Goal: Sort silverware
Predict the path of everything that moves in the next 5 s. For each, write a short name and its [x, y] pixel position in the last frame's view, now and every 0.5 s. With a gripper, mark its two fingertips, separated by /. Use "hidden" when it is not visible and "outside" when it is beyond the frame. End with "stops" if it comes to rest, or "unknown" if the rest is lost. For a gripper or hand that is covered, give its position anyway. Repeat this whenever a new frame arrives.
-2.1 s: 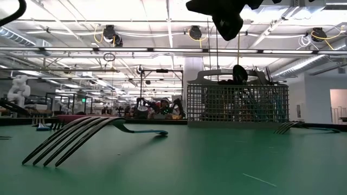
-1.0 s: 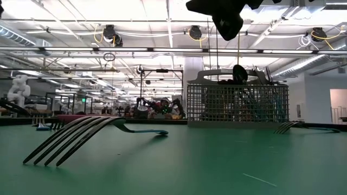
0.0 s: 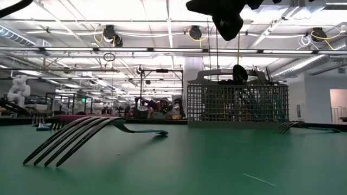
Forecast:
teal-handled knife: hidden hidden hidden hidden [70, 4] [88, 3] [117, 4] [119, 3] [121, 2] [123, 1] [178, 16]
teal-handled fork: hidden hidden [1, 142] [2, 135] stops
robot's left gripper: outside outside outside outside outside outside outside outside outside outside [127, 30]/[118, 17]
robot's right gripper: outside/[188, 6] outside/[188, 6] outside/[188, 6] outside/[188, 6] outside/[181, 16] outside outside outside outside outside outside

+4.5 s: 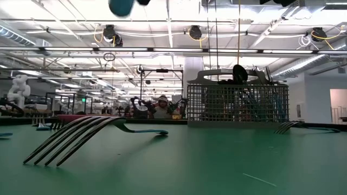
teal-handled knife: [123, 1] [178, 16] [229, 29] [256, 44] [266, 64] [266, 82] [266, 85] [266, 89] stops
robot's left gripper: outside [127, 30]/[118, 17] [133, 26]/[124, 16] [136, 45]/[128, 44] [129, 65]/[123, 64] [116, 76]/[113, 77] [117, 72]/[113, 72] [113, 61]/[109, 59] [121, 38]/[119, 34] [122, 37]/[117, 31] [110, 19]/[107, 12]
robot's right gripper: outside outside [219, 12]/[219, 12] [244, 36]/[244, 36] [255, 50]/[255, 50] [256, 73]/[256, 73] [257, 75]/[258, 75] [251, 55]/[256, 57] [222, 21]/[224, 26] [205, 1]/[202, 10] [209, 2]/[203, 14]

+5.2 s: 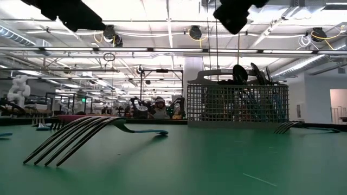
robot's left gripper: [106, 27]/[102, 21] [99, 27]/[92, 20] [96, 27]/[88, 19] [96, 27]/[87, 19] [96, 27]/[87, 19] [95, 28]/[87, 20] [95, 29]/[86, 22] [95, 29]/[87, 22] [103, 23]/[97, 16] [107, 25]/[103, 19] [108, 24]/[106, 18]
robot's right gripper: [219, 2]/[213, 14] [279, 37]/[274, 47] outside outside outside outside outside outside outside outside outside

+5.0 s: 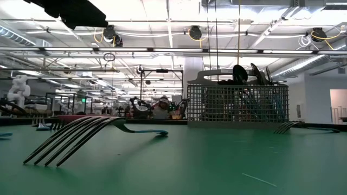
teal-handled fork: hidden hidden hidden hidden hidden [220, 17] [214, 42] [212, 63] [214, 70] [215, 86] [215, 95]
robot's left gripper: [108, 24]/[106, 18] [112, 28]/[110, 23] [112, 28]/[110, 23] [114, 23]/[112, 17] [113, 22]/[111, 17] [115, 18]/[112, 14] [117, 12]/[114, 10] [119, 13]/[115, 10] [117, 20]/[112, 16] stops
robot's right gripper: outside outside outside outside outside outside [213, 39]/[213, 39] [207, 63]/[207, 63] [211, 70]/[211, 70] stops

